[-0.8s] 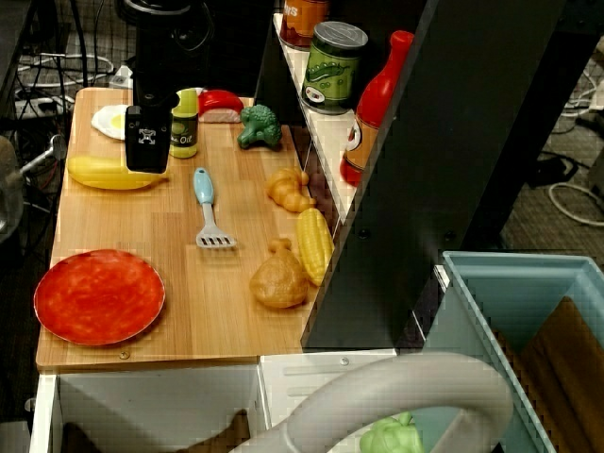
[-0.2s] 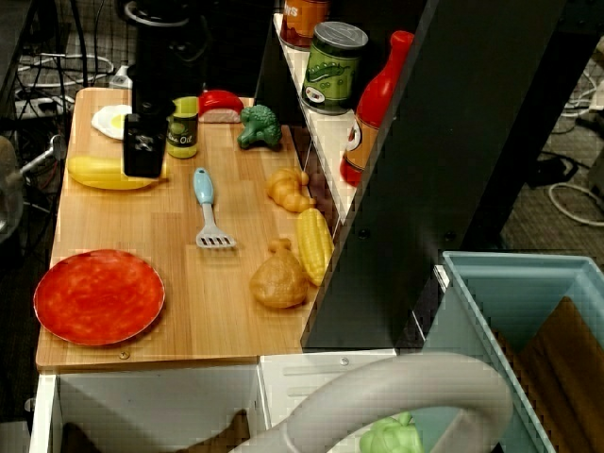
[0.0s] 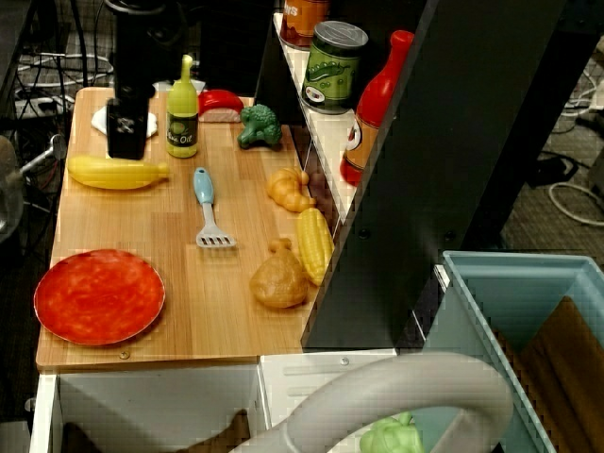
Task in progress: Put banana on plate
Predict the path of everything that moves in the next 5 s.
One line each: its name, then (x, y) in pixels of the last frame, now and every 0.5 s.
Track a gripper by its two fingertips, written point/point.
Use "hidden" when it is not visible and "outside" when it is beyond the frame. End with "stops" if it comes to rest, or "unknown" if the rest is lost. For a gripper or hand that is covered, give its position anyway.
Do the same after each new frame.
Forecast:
yellow banana: (116, 173) (116, 173) (116, 173) (116, 173) (116, 173) (116, 173) (117, 173) (119, 179) (131, 185) (101, 224) (86, 253)
black robot gripper: (126, 158)/(136, 115) (107, 142)/(119, 102) (108, 155)/(119, 115) (117, 170)/(127, 129) (118, 177)/(128, 137) (116, 184)/(127, 145) (118, 191)/(127, 155) (121, 200)/(130, 166) (131, 209)/(142, 175) (95, 250)/(109, 214) (70, 275)/(87, 237)

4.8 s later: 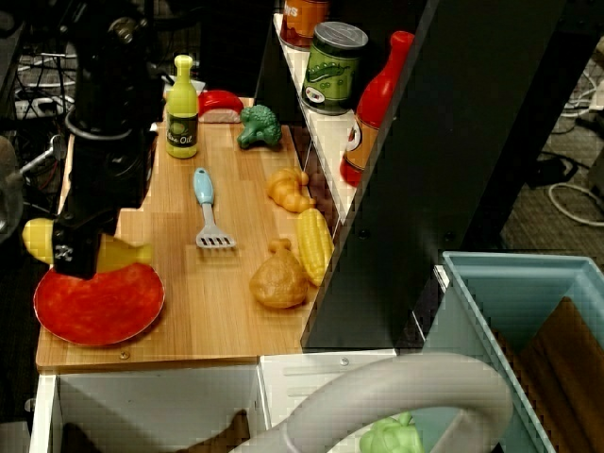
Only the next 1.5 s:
yellow banana: (83, 248) (91, 261) (98, 274) (106, 286)
black robot gripper: (74, 276)/(89, 238) (65, 275)/(84, 235) (57, 275)/(79, 233) (48, 275)/(74, 230)

